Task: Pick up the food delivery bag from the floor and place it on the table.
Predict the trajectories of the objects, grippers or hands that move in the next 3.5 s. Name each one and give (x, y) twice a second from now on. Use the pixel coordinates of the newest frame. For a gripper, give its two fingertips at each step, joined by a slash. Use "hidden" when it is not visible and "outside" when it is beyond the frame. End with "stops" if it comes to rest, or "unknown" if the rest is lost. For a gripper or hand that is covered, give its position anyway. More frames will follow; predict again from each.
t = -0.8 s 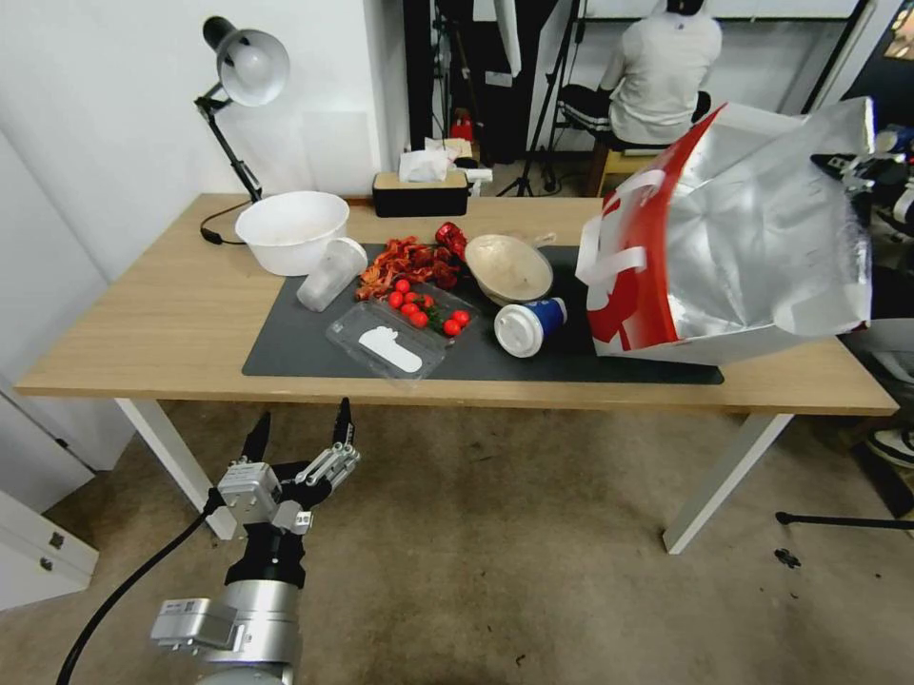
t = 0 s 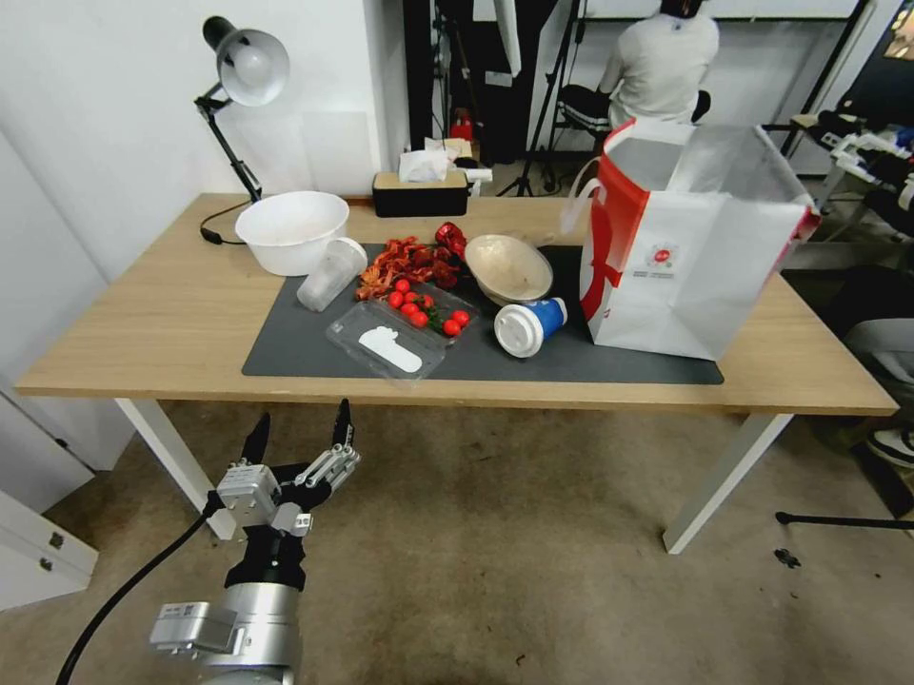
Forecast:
robot's left gripper: (272, 414)/(347, 401) (272, 409)/(347, 397) (265, 392)/(342, 380) (256, 389)/(336, 377) (293, 395)/(372, 396) (319, 418)/(391, 424) stops
robot's right gripper: (863, 152)/(814, 129) (857, 160)/(801, 142) (808, 141)/(745, 141) (722, 203)/(647, 229) (706, 343)/(631, 357) (687, 400)/(616, 409) (681, 411)/(612, 418) (681, 411)/(612, 417)

